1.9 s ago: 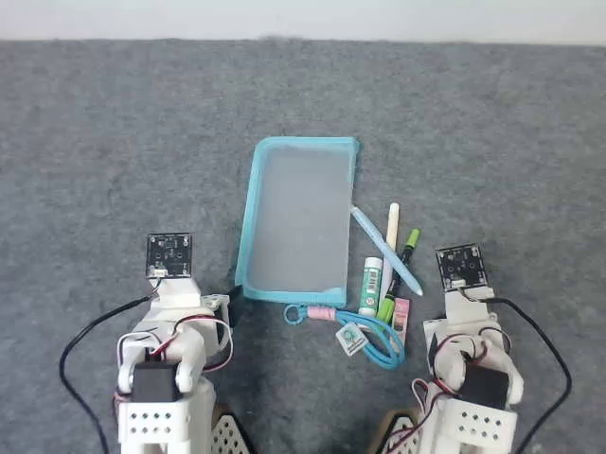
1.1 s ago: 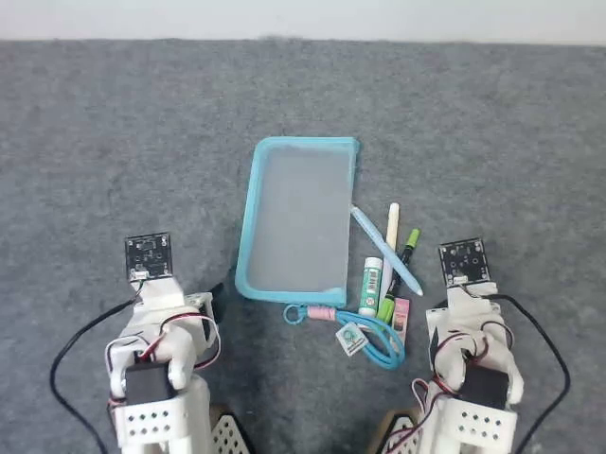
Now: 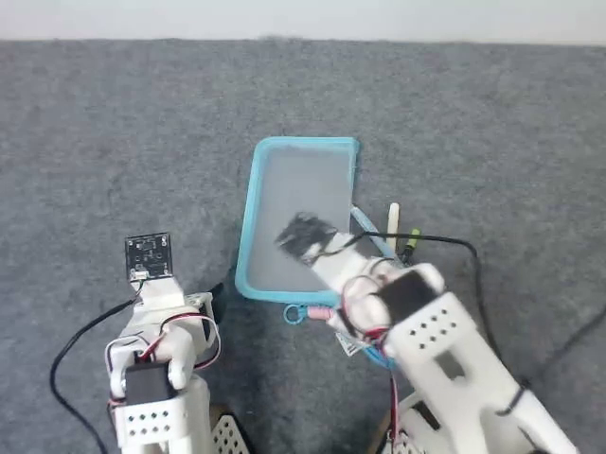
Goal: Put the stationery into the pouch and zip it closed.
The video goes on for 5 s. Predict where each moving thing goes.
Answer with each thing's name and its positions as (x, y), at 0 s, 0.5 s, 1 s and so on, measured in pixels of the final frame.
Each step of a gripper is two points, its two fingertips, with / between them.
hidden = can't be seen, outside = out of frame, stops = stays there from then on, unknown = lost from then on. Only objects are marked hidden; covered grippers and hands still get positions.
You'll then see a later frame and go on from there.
blue-trimmed mesh zipper pouch: (298, 220) (298, 218) (288, 179) (285, 174) (285, 174) (285, 174) (287, 164) (287, 169) (272, 142) (262, 164) (254, 194)
left gripper: (177, 287)/(223, 282) (177, 287)/(223, 282) (177, 287)/(223, 282) (177, 287)/(223, 281) (169, 286)/(210, 275) (162, 286)/(198, 268) (153, 279)/(182, 255) (173, 216)/(226, 204) (245, 211)/(299, 229) (225, 219)/(279, 230) (193, 228)/(247, 227)
right gripper: (328, 288)/(345, 273) (317, 297)/(339, 278) (326, 243)/(339, 230) (315, 245)/(331, 230) (325, 241)/(336, 231) (335, 237)/(341, 233) (341, 211)/(347, 207) (335, 213)/(341, 209) (310, 201)/(316, 198) (305, 220)/(311, 216) (304, 241)/(310, 236)

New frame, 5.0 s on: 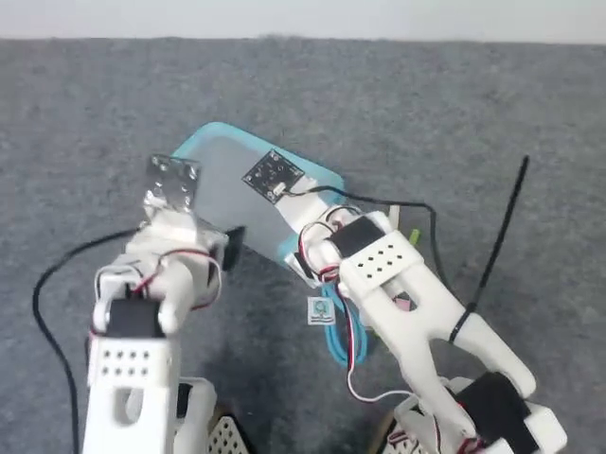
blue-trimmed mesh zipper pouch: (254, 194) (252, 192) (251, 191) (242, 189) (247, 190) (263, 196) (264, 197) (260, 192) (281, 200) (317, 218) (338, 228)
left gripper: (191, 227)/(245, 226) (215, 236)/(272, 247) (233, 236)/(292, 254) (221, 226)/(278, 236) (219, 226)/(276, 236) (222, 229)/(280, 244) (224, 234)/(283, 249) (221, 230)/(279, 244) (224, 231)/(269, 243) (234, 241)/(259, 247) (237, 246)/(245, 248)
right gripper: (304, 242)/(310, 237) (308, 227)/(314, 223) (310, 221)/(315, 217) (306, 232)/(311, 227) (320, 243)/(331, 233) (316, 235)/(332, 221) (304, 232)/(321, 217) (300, 232)/(316, 218) (296, 246)/(308, 234) (289, 267)/(297, 259) (289, 281)/(293, 275)

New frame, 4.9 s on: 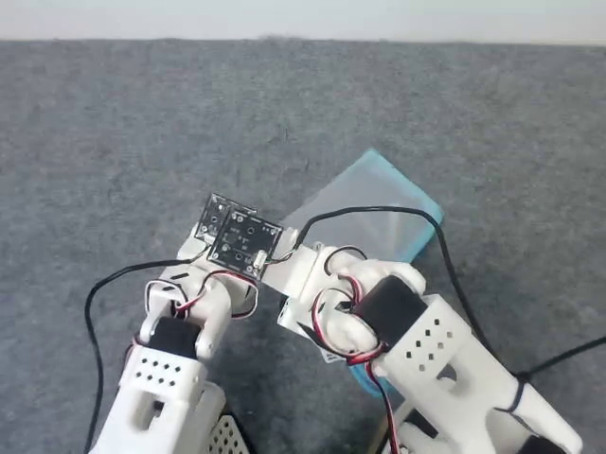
blue-trimmed mesh zipper pouch: (347, 233) (303, 211) (260, 189) (239, 184) (234, 184) (230, 183) (232, 183) (235, 183) (246, 180) stops
light blue pen: hidden hidden hidden hidden (383, 248) (388, 243) (401, 232) (415, 220) (362, 225) (305, 262) (295, 240)
left gripper: (242, 248)/(250, 251) (217, 236)/(224, 238) (192, 225)/(199, 226) (181, 225)/(187, 226) (176, 225)/(183, 226) (174, 225)/(180, 226) (177, 225)/(183, 226) (180, 224)/(186, 225) (191, 222)/(197, 223) stops
right gripper: (284, 285)/(288, 279) (309, 266)/(314, 261) (334, 247)/(340, 242) (362, 256)/(383, 243) (397, 259)/(422, 251) (403, 258)/(427, 251) (410, 250)/(428, 246) (418, 242)/(429, 241) (375, 256)/(383, 251) (326, 288)/(333, 280) (311, 262)/(318, 256)

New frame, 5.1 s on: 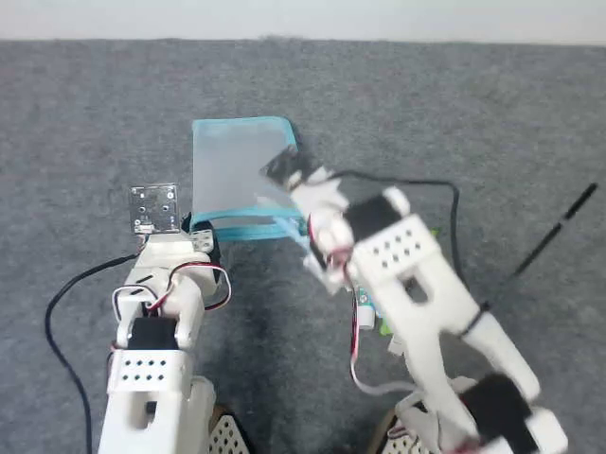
blue-trimmed mesh zipper pouch: (249, 180) (251, 180) (253, 181) (253, 181) (238, 180) (218, 178) (200, 176) (197, 173) (231, 177) (251, 179) (255, 178)
light blue pen: (294, 233) (292, 227) (290, 222) (286, 216) (273, 207) (254, 200) (237, 191) (237, 183) (264, 196) (281, 203) (281, 202)
left gripper: (194, 221)/(201, 222) (195, 221)/(202, 222) (197, 221)/(203, 222) (194, 219)/(201, 220) (177, 212)/(183, 212) (160, 211)/(166, 211) (147, 211)/(153, 211) (156, 213)/(163, 213) (183, 216)/(190, 217) (200, 218)/(207, 219) (208, 219)/(214, 220)
right gripper: (309, 254)/(316, 249) (307, 233)/(323, 224) (305, 211)/(330, 199) (326, 211)/(357, 199) (397, 265)/(421, 260) (405, 273)/(428, 269) (412, 279)/(434, 276) (404, 274)/(424, 270) (362, 246)/(376, 241) (321, 232)/(330, 226) (290, 226)/(296, 221)

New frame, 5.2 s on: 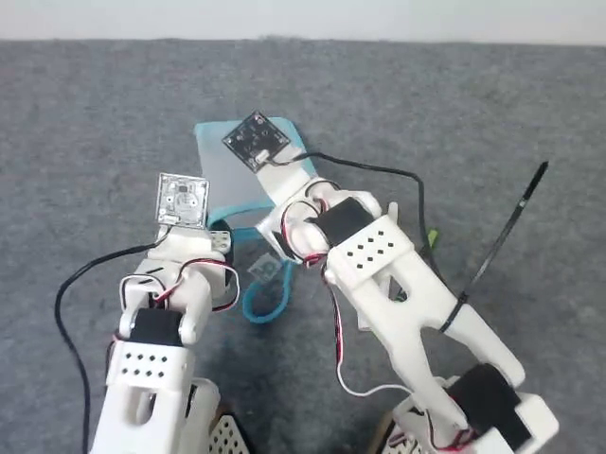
green and black marker: (409, 282) (409, 282) (409, 282) (409, 282) (409, 282) (409, 282) (409, 282) (408, 281) (407, 281) (417, 254) (425, 232)
pink eraser box: hidden (404, 328) (404, 328) (404, 328) (404, 328) (404, 328) (406, 327) (414, 324) (421, 320) (436, 288) (447, 262)
right gripper: (282, 217)/(289, 212) (291, 217)/(297, 212) (277, 236)/(284, 232) (300, 212)/(307, 207) (354, 248)/(376, 239) (396, 290)/(416, 284) (391, 301)/(409, 294) (402, 294)/(421, 290) (414, 288)/(433, 287) (426, 270)/(446, 267) (436, 257)/(456, 255)

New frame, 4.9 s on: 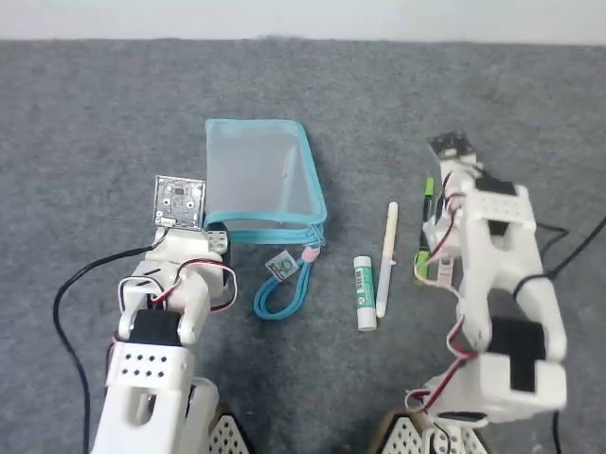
blue-trimmed mesh zipper pouch: (262, 181) (262, 181) (263, 181) (264, 181) (264, 181) (264, 181) (278, 181) (281, 178) (277, 173) (276, 174) (276, 180)
light blue pen: (287, 185) (287, 185) (288, 185) (289, 185) (289, 185) (289, 185) hidden hidden hidden hidden (292, 168)
pink eraser box: (447, 262) hidden (439, 240) (330, 253) (310, 263) (297, 247) (293, 236) hidden (255, 145) stops
left gripper: (211, 222)/(218, 223) (211, 222)/(218, 223) (211, 222)/(218, 223) (212, 222)/(219, 223) (212, 222)/(219, 223) (212, 222)/(219, 223) (234, 223)/(241, 225) (246, 222)/(253, 224) (245, 220)/(252, 221) (238, 220)/(245, 221) (227, 221)/(234, 223)
right gripper: (436, 254)/(456, 252) (437, 269)/(454, 267) (432, 246)/(449, 245) (329, 264)/(342, 253) (312, 272)/(322, 261) (295, 255)/(307, 245) (288, 224)/(301, 214) (288, 197)/(304, 187) (283, 187)/(305, 176) (329, 206)/(353, 198) (409, 246)/(433, 243)

